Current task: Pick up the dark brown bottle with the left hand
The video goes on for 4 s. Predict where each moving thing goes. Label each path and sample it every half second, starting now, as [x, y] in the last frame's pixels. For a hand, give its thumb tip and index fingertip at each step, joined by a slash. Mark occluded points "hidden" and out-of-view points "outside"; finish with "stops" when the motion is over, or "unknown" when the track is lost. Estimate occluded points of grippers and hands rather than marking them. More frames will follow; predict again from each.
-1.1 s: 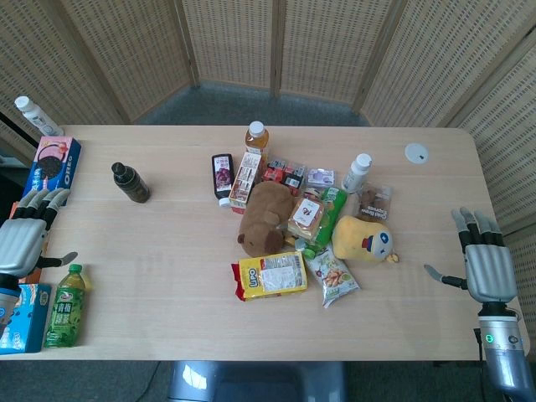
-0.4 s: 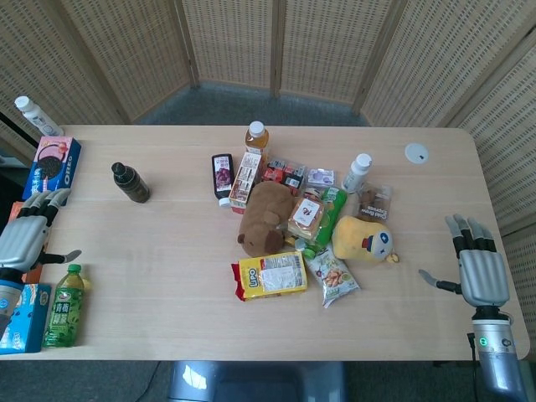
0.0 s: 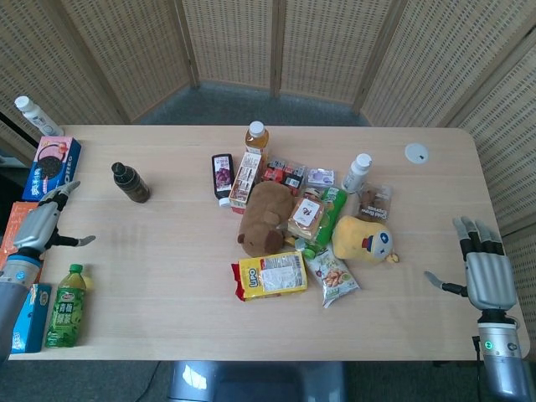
dark brown bottle: [131, 183] [131, 183] [131, 183] [131, 183] [132, 183] [133, 193] [131, 189] [118, 165] [97, 146]
left robot hand: [95, 237]/[80, 183] [113, 219]/[92, 171] [128, 204]/[102, 166] [139, 199]/[111, 162] [147, 188]/[131, 164] [137, 175]/[131, 175] [129, 161]/[122, 166] [114, 133]/[105, 138] [89, 109]/[78, 113]
right robot hand: [425, 272]/[455, 219] [434, 273]/[467, 220] [443, 272]/[477, 220] [446, 271]/[482, 218] [451, 271]/[489, 219] [451, 271]/[489, 218] [446, 271]/[482, 218] [441, 273]/[477, 221] [439, 275]/[474, 223]

